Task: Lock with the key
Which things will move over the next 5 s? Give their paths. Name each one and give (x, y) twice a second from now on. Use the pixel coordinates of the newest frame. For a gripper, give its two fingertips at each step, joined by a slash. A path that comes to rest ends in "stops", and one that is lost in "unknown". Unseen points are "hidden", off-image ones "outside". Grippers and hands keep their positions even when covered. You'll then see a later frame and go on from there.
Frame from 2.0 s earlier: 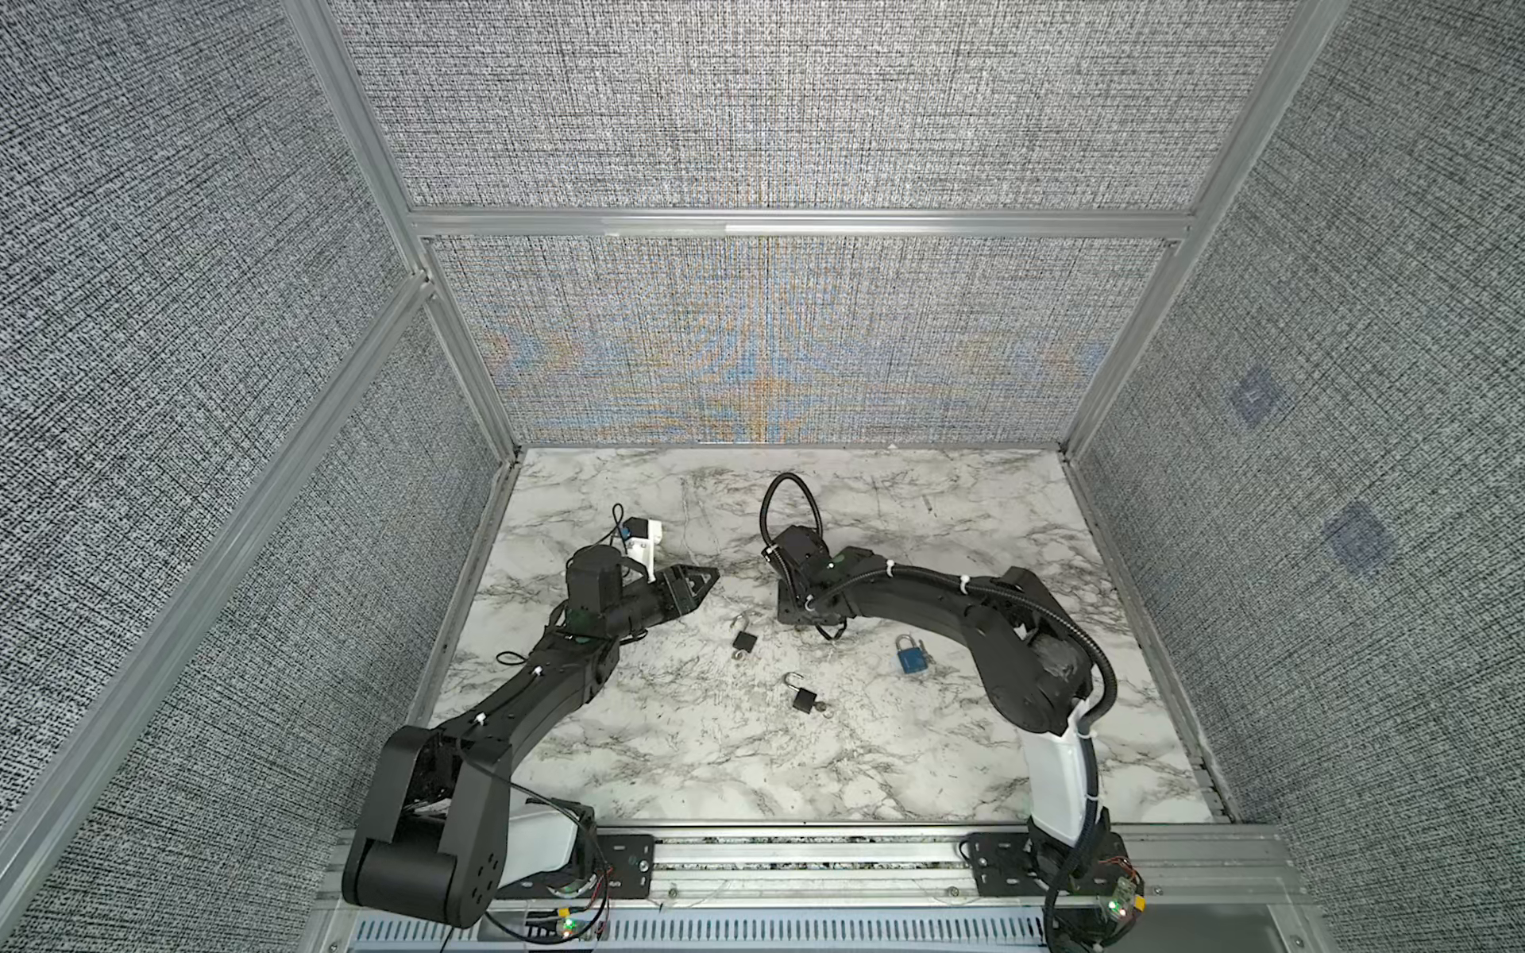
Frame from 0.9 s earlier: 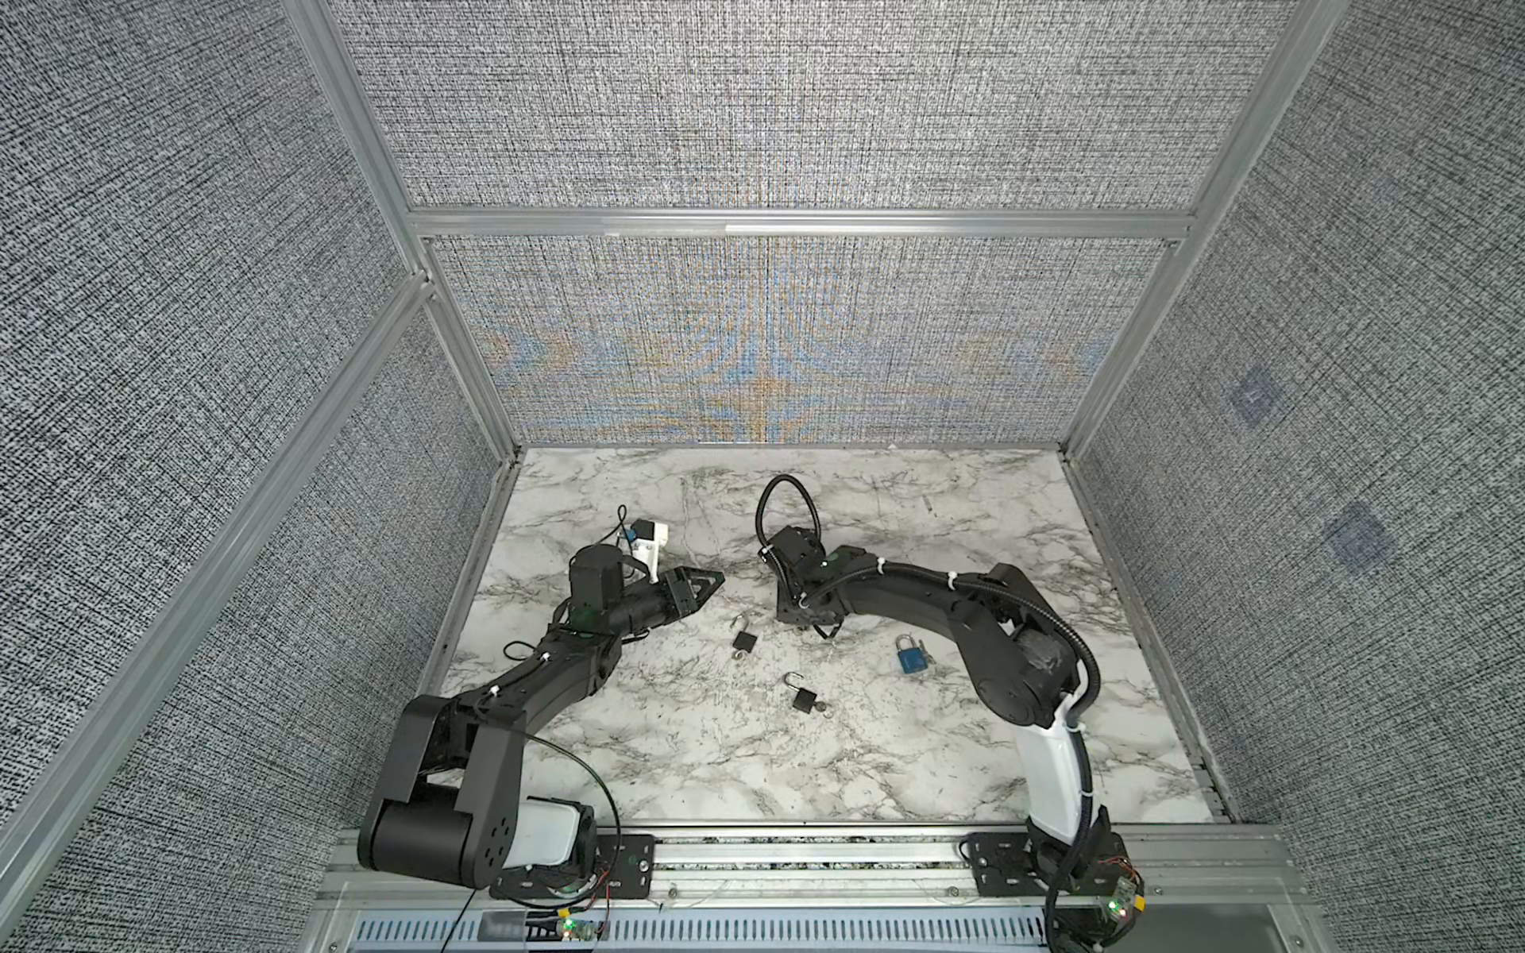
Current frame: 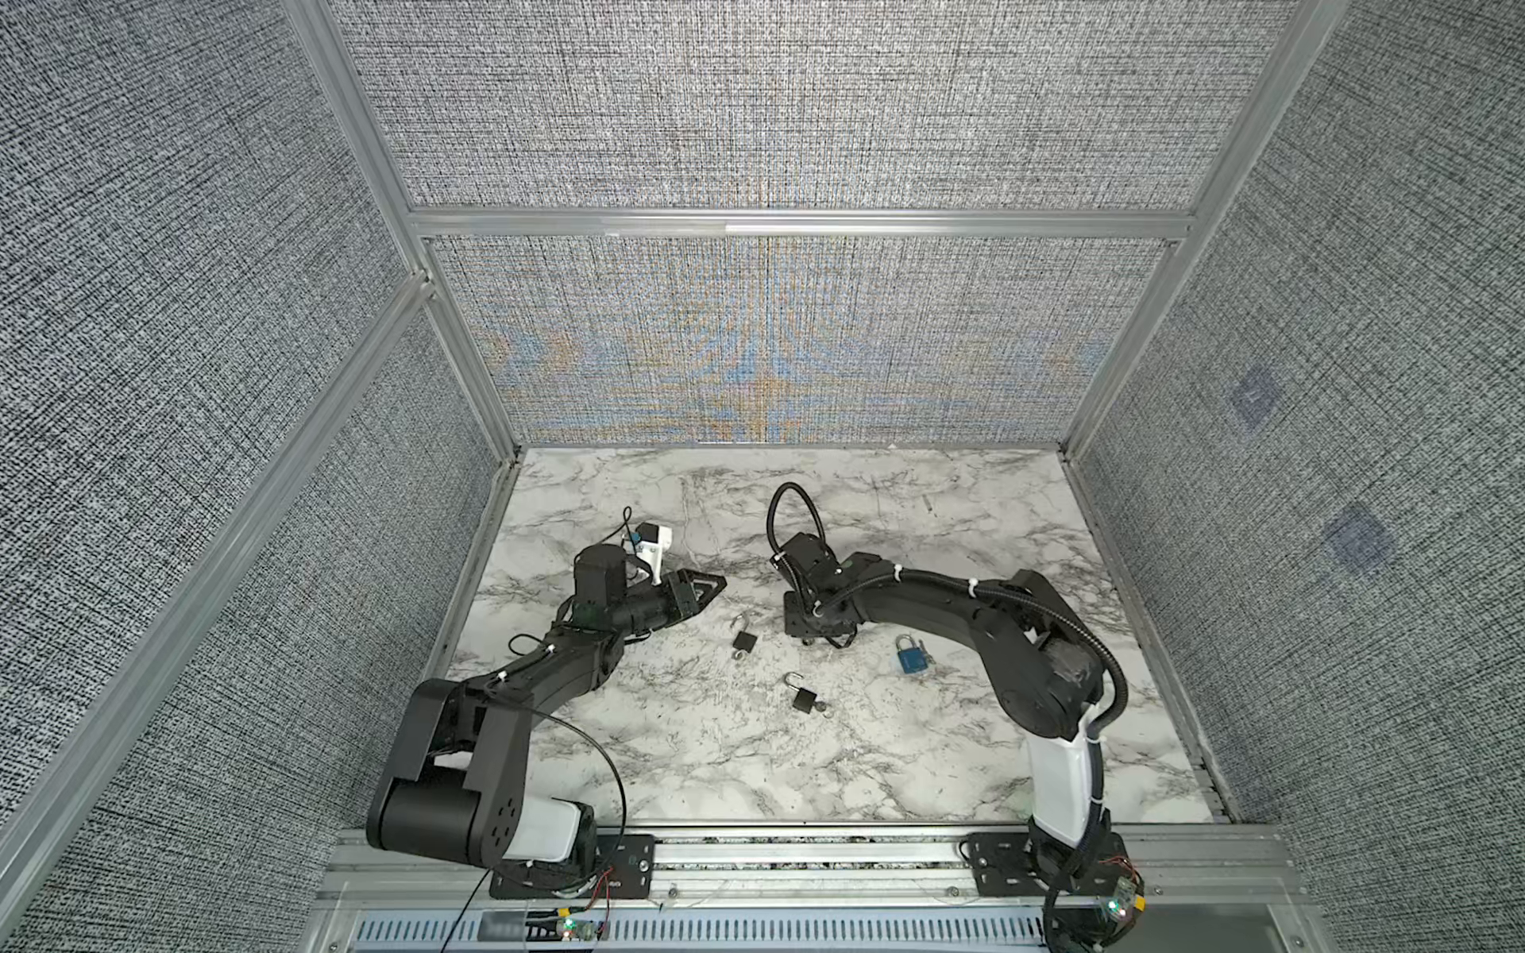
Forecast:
robot's left gripper: (713, 588)/(724, 582) (716, 594)/(727, 588) (717, 595)/(728, 589) (717, 594)/(728, 588) (733, 589)/(745, 585) (775, 602)/(786, 600) (789, 608)/(797, 606) (797, 608)/(800, 607) (802, 606)/(802, 606) (798, 591)/(798, 591) (792, 578)/(792, 578)
robot's right gripper: (797, 623)/(814, 623) (794, 633)/(812, 632) (792, 634)/(814, 630) (797, 633)/(812, 630) (778, 628)/(793, 622) (777, 630)/(792, 622) (777, 630)/(792, 622) (775, 632)/(789, 624) (772, 637)/(796, 624) (781, 629)/(813, 616) (822, 619)/(851, 612)

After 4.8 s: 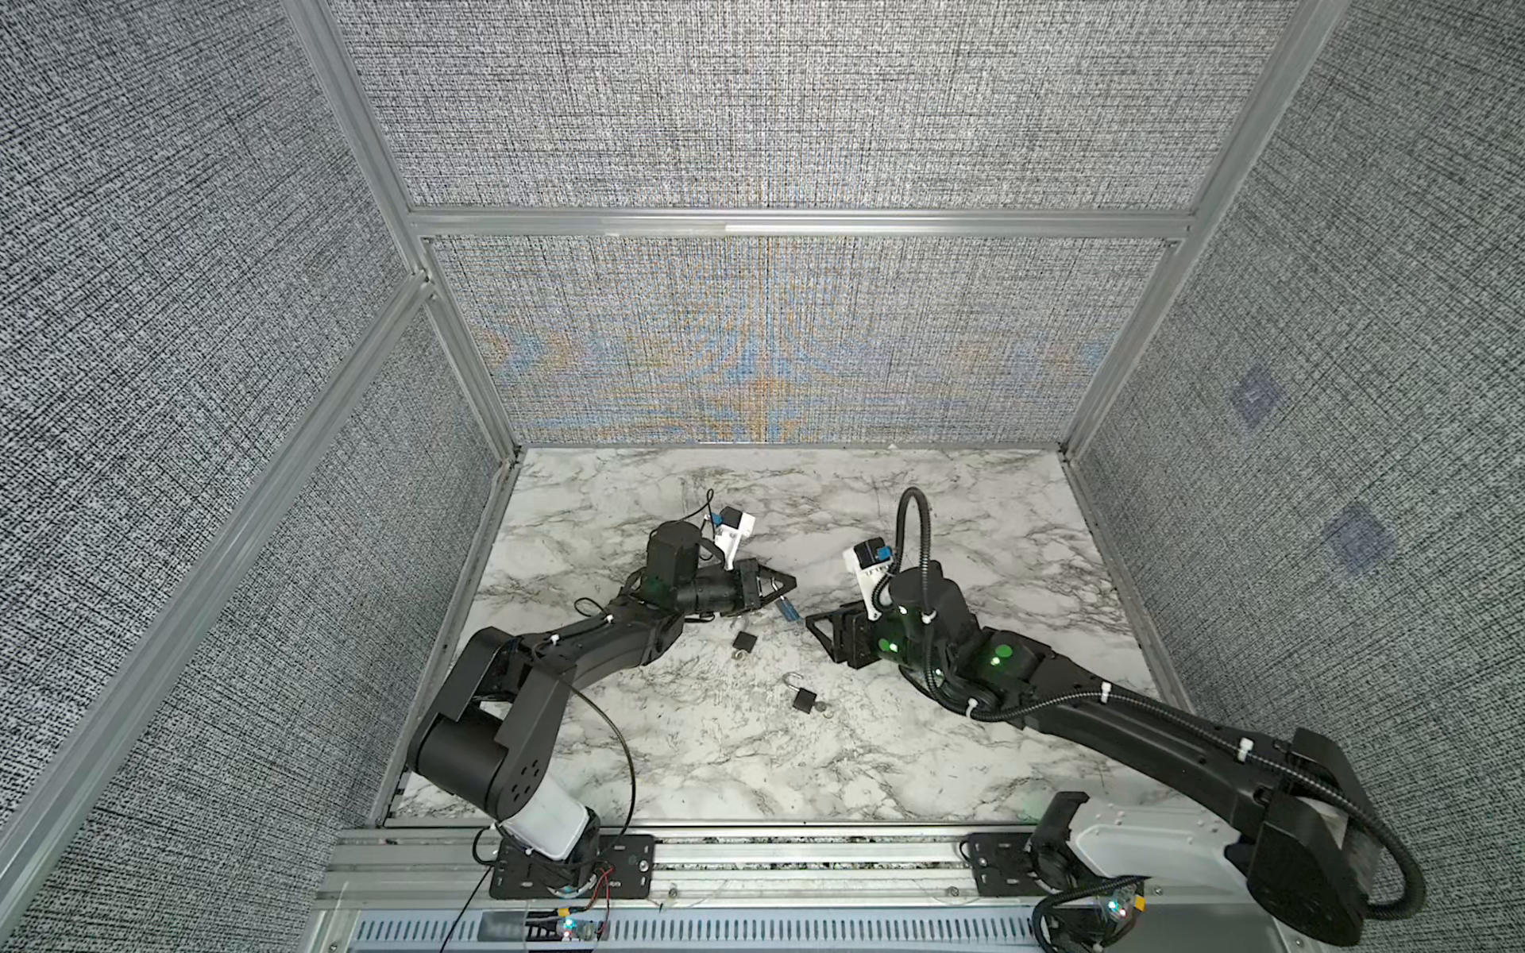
blue padlock: (789, 608) (784, 590) (787, 584) (789, 584) (791, 584) (791, 584) (801, 582) (827, 580) (837, 583) (835, 591) (827, 600)
robot's left gripper: (794, 583)/(794, 583) (789, 569)/(790, 568) (791, 564)/(791, 563) (794, 562)/(795, 561) (797, 562)/(797, 562) (798, 563)/(799, 562) (793, 558)/(802, 551) (771, 544)/(785, 539) (772, 529)/(784, 530) (793, 531)/(801, 534) (811, 546)/(817, 551)
robot's right gripper: (808, 620)/(838, 611) (813, 623)/(840, 612) (798, 614)/(822, 600) (787, 600)/(798, 592) (784, 596)/(796, 588) (787, 594)/(789, 592) (801, 588)/(804, 587) (827, 593)/(830, 592) (833, 588)/(835, 587) (831, 609)/(832, 608) (827, 610)/(828, 609)

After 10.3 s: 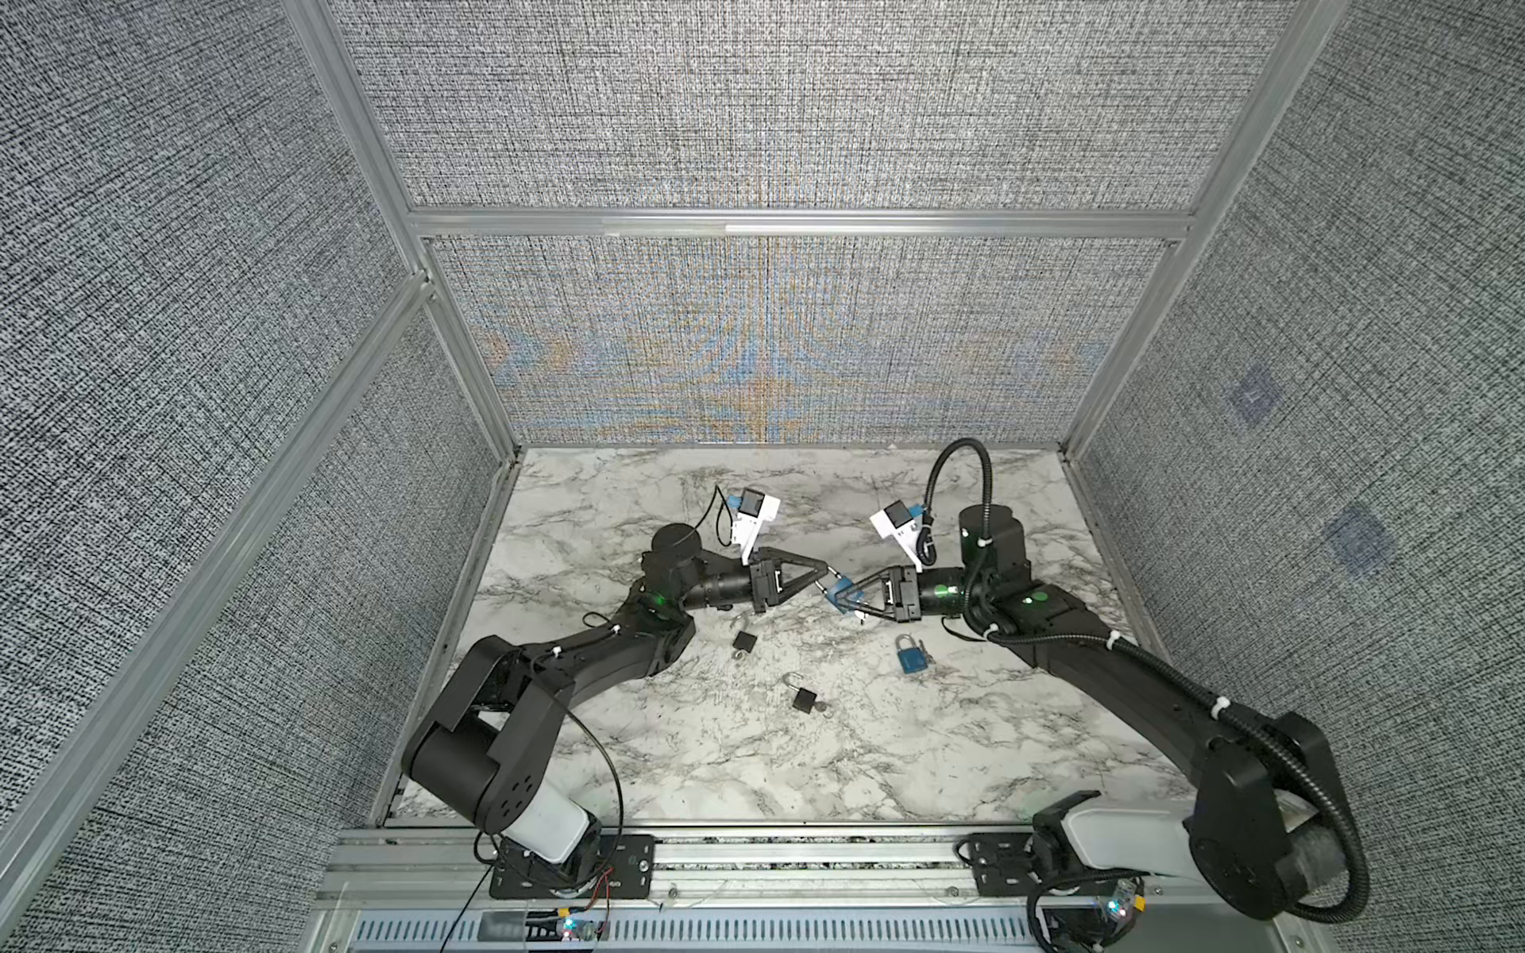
blue padlock: (841, 588) (841, 588) (841, 587) (841, 586) (839, 584) (835, 580) (832, 575) (829, 577) (828, 575) (821, 568) (820, 563)
small silver key: (863, 617) (860, 617) (859, 616) (857, 613) (856, 611) (854, 604) (851, 599) (846, 598) (844, 597) (839, 589) (840, 584)
robot's left gripper: (827, 572)/(828, 573) (828, 573)/(828, 573) (830, 573)/(830, 573) (832, 575)/(832, 576) (834, 573)/(836, 576) (829, 576)/(831, 578) (819, 566)/(819, 567) (824, 560)/(825, 561) (821, 557)/(822, 558) (814, 547)/(815, 547) (812, 541)/(813, 541)

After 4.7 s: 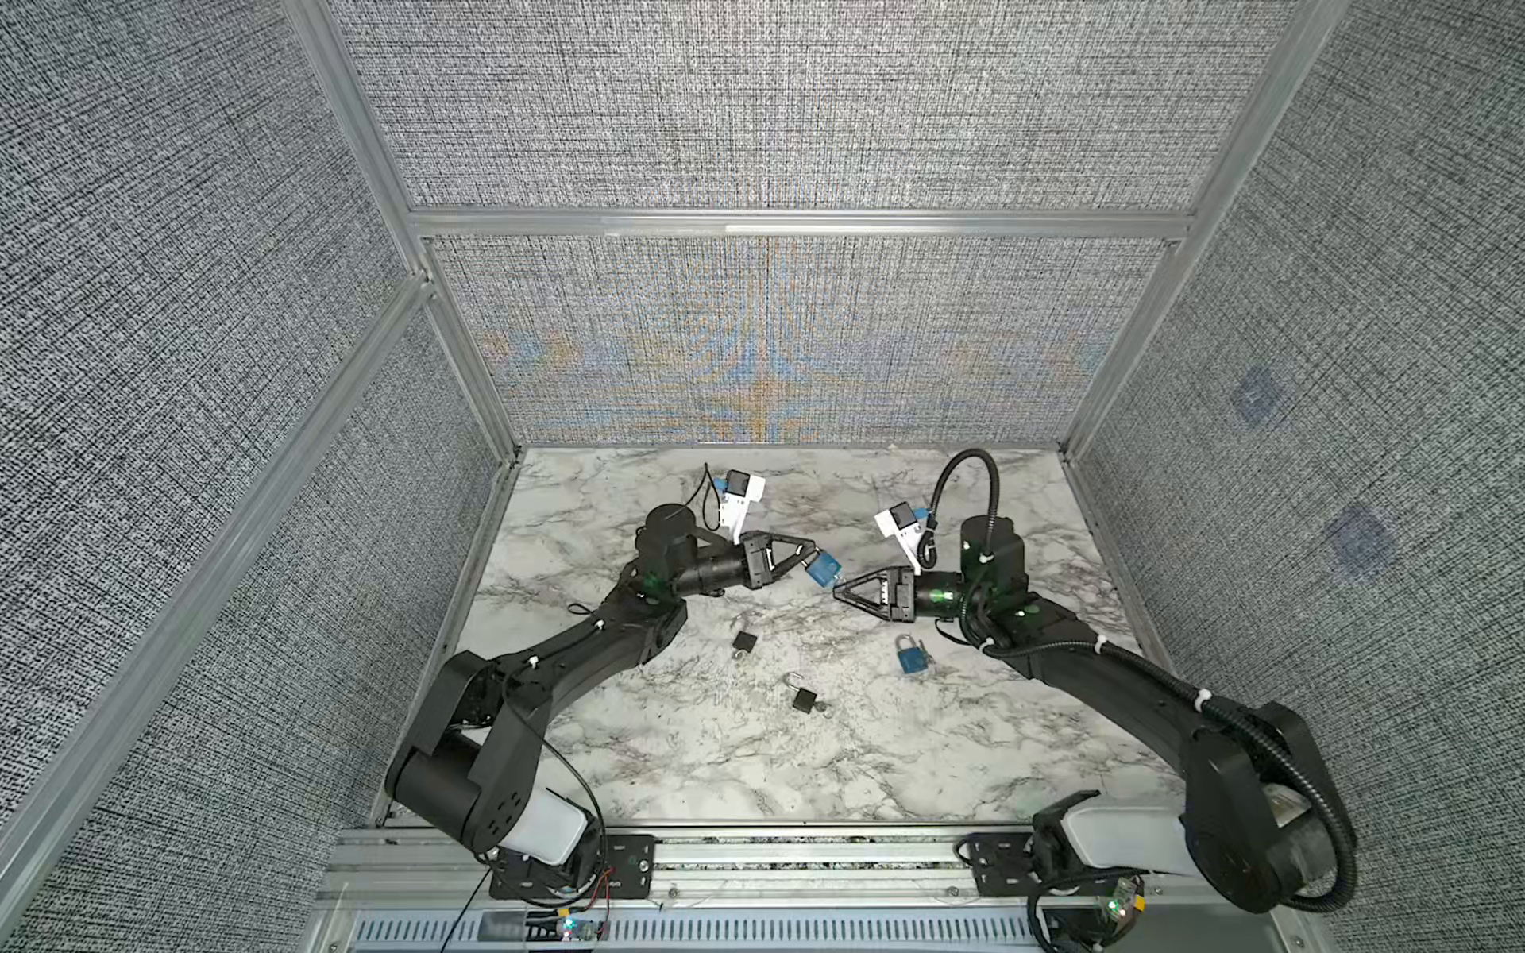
blue padlock: (820, 565) (820, 562) (818, 559) (806, 550) (813, 566) (830, 592) (839, 605) stops
small silver key: (839, 586) (840, 582) (840, 579) (833, 579) (856, 572) (881, 570) (891, 580) (895, 584) (892, 586) (876, 580) hidden
robot's left gripper: (812, 545)/(813, 545) (813, 540)/(813, 541) (813, 540)/(813, 540) (797, 533)/(798, 533) (797, 541)/(798, 540) (828, 572)/(829, 572) (839, 588)/(840, 588) (835, 592)/(844, 591) (808, 579)/(820, 576) (797, 542)/(808, 541) (780, 543)/(793, 544)
robot's right gripper: (834, 591)/(838, 590) (838, 575)/(843, 573) (835, 578)/(835, 577) (836, 584)/(836, 584) (856, 575)/(856, 575) (888, 572)/(888, 572) (893, 586)/(893, 587) (899, 589)/(899, 589) (905, 587)/(906, 587) (885, 587)/(885, 587) (857, 590)/(857, 590)

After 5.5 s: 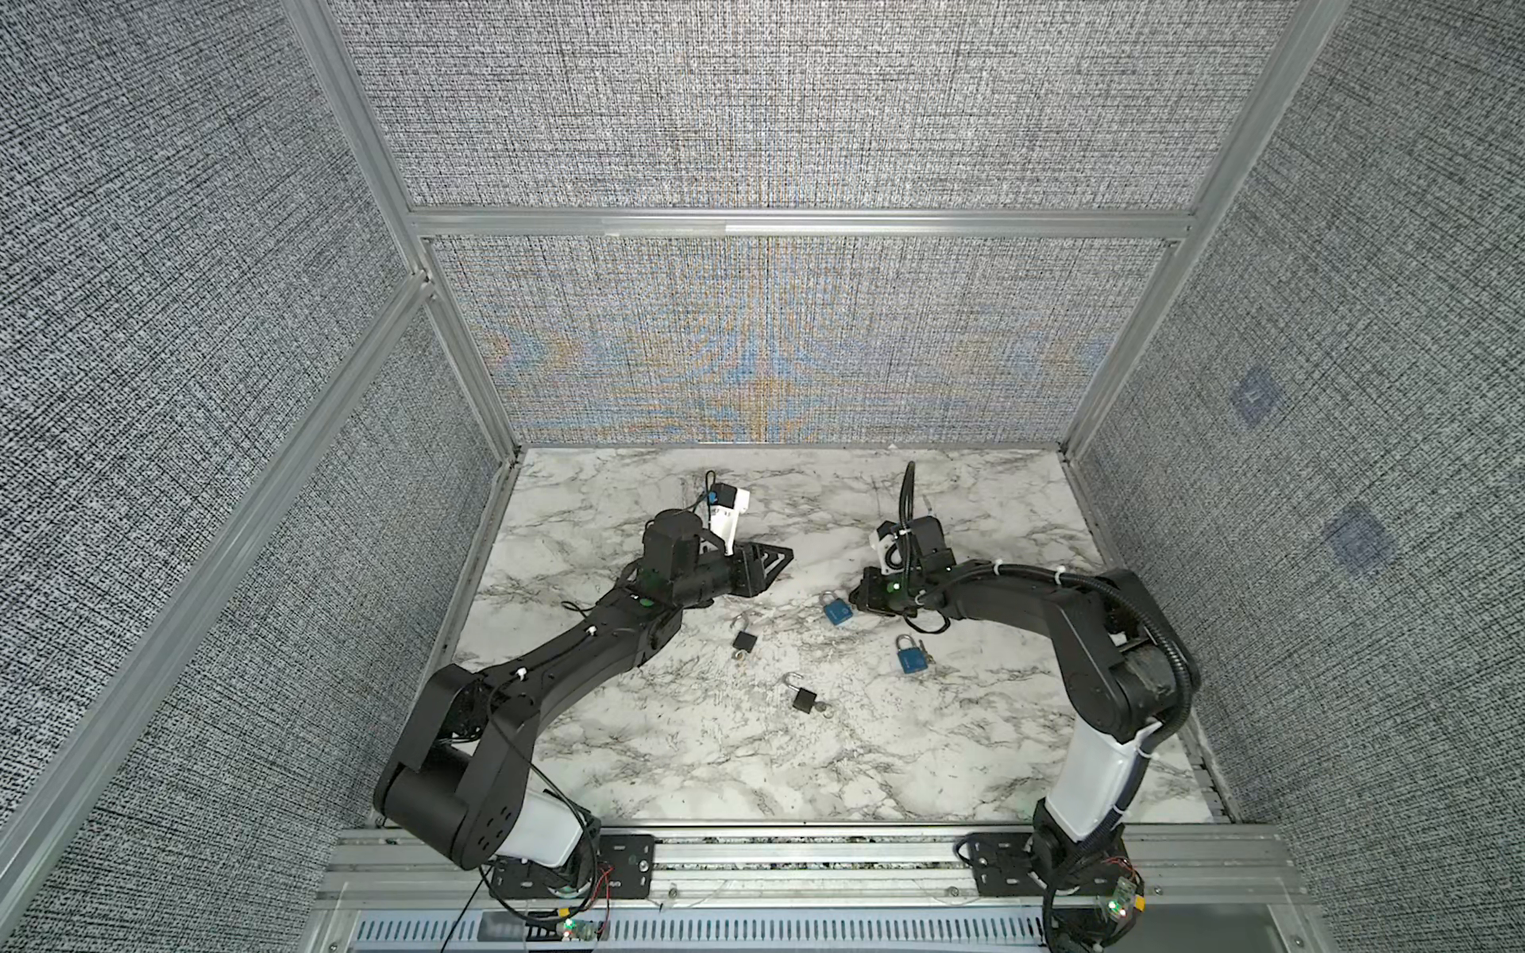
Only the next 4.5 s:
robot's left gripper: (779, 553)/(791, 554) (779, 553)/(791, 554) (767, 551)/(780, 552) (734, 557)/(749, 555) (716, 567)/(735, 564) (713, 569)/(732, 565) (714, 571)/(733, 567) (714, 572)/(733, 568) (715, 573)/(733, 569) (738, 586)/(754, 583)
robot's right gripper: (852, 599)/(852, 599) (849, 595)/(855, 597) (847, 595)/(856, 596) (820, 647)/(836, 638) (793, 693)/(808, 676) (795, 704)/(810, 686) (796, 705)/(812, 687) (796, 703)/(810, 685) (801, 698)/(810, 688) (796, 675)/(806, 665)

